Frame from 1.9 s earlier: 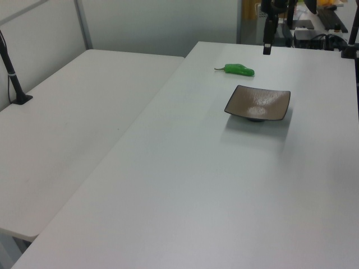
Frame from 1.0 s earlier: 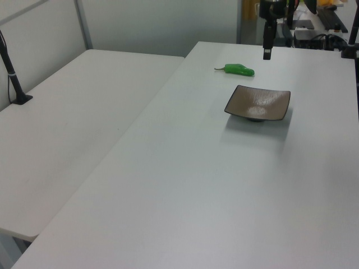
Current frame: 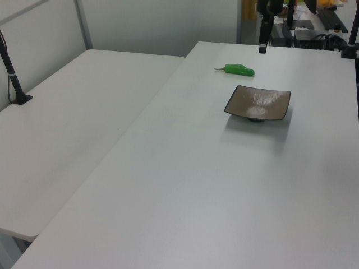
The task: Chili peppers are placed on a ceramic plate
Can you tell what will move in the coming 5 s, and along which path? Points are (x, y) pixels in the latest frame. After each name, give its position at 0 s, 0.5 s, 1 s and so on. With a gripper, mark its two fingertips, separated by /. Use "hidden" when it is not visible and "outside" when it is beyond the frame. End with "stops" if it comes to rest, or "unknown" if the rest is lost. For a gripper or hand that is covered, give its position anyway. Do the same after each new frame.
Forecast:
gripper: (265, 40)/(261, 52) (256, 32)/(250, 48) (253, 33)/(245, 48) (253, 40)/(246, 55) (242, 46)/(234, 61) (238, 47)/(231, 62) (237, 49)/(229, 64) (235, 54)/(228, 68) (238, 59)/(231, 73) (237, 66)/(232, 76) (236, 68)/(232, 75)

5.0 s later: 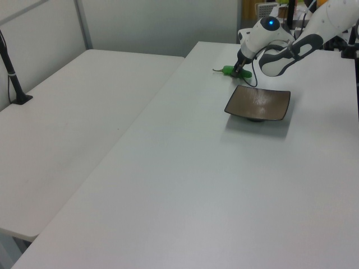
green chili pepper: (236, 72) (234, 64) (235, 53) (242, 50) (252, 59) (256, 61) (263, 101) (264, 105) stops
gripper: (236, 68)/(232, 75) (235, 66)/(232, 72) (233, 47)/(229, 54) (242, 46)/(238, 53) (252, 58)/(248, 64) (256, 60)/(252, 66) (254, 72)/(248, 80) (254, 68)/(247, 79) (255, 58)/(247, 68) (255, 47)/(248, 58) (267, 40)/(261, 53)

